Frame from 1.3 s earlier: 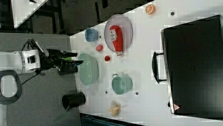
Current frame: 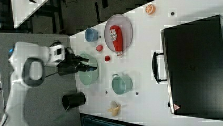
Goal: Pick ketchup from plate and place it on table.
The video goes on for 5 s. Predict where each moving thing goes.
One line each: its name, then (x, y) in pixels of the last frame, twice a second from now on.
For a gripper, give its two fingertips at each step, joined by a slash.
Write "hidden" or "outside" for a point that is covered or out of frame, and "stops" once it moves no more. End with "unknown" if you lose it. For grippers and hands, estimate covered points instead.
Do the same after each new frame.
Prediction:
red ketchup bottle: (117, 40) (117, 40) (117, 40) (117, 40) (117, 39) (116, 39) (108, 39) (94, 38) (95, 48) (123, 71) (133, 80)
black robot gripper: (89, 60)/(97, 69) (99, 54)/(106, 59) (109, 48)/(115, 50) (114, 44)/(120, 44) (115, 42)/(121, 42) (117, 39)/(122, 39) (109, 38)/(115, 38) (95, 39)/(102, 38) (97, 50)/(104, 49) (124, 71)/(130, 72) (132, 81)/(138, 82)

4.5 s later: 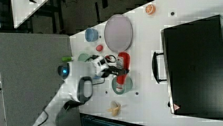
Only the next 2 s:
red ketchup bottle: (122, 70) (133, 80) (134, 80) stops
black robot gripper: (123, 71)/(129, 71) (133, 81)/(139, 82) (114, 74)/(121, 78) (95, 66)/(104, 74) (80, 60)/(89, 71)

